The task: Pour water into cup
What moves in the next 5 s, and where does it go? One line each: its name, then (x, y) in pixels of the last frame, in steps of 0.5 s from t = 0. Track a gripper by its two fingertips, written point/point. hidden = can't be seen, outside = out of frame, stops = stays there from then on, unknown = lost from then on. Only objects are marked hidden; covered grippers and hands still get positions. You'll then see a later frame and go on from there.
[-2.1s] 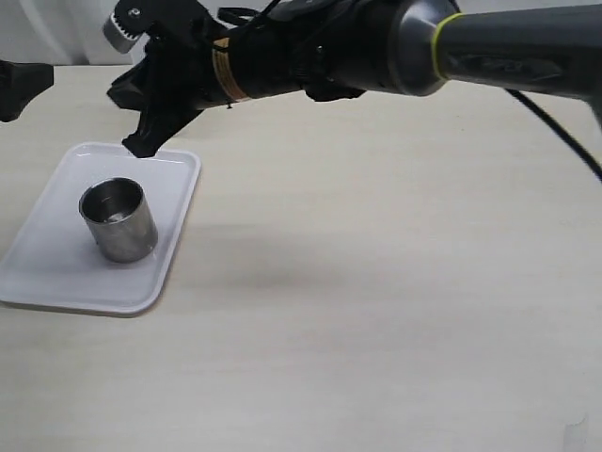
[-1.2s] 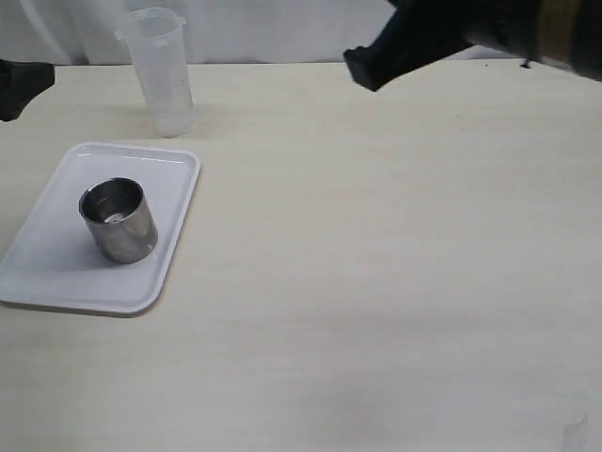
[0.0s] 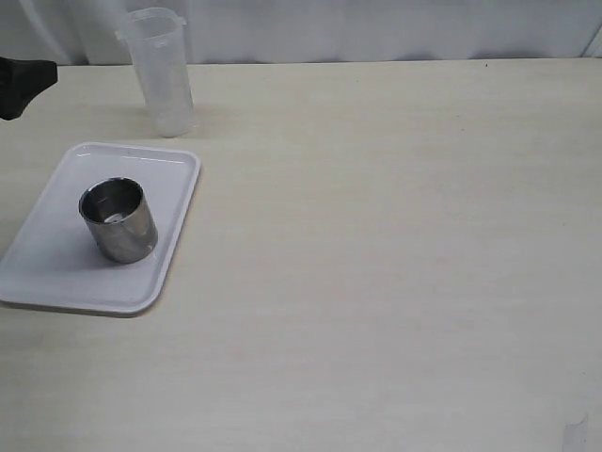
robot's right gripper: outside outside (600, 185)/outside (543, 252)/(548, 247) (579, 216)/(584, 211) outside outside outside outside outside outside

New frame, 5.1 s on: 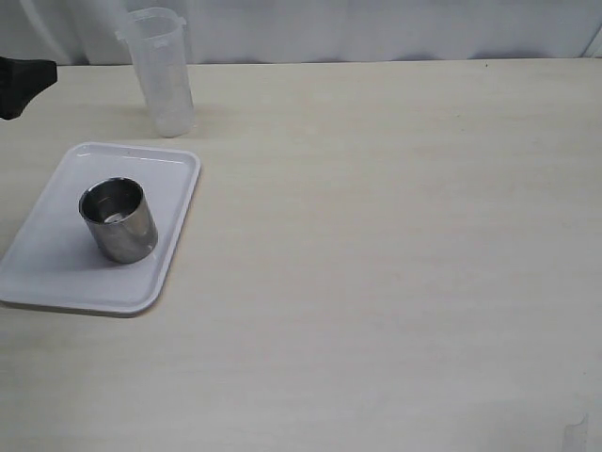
robot's left gripper: outside/(56, 69) outside/(56, 69) outside/(45, 83) outside outside outside outside outside outside outside outside

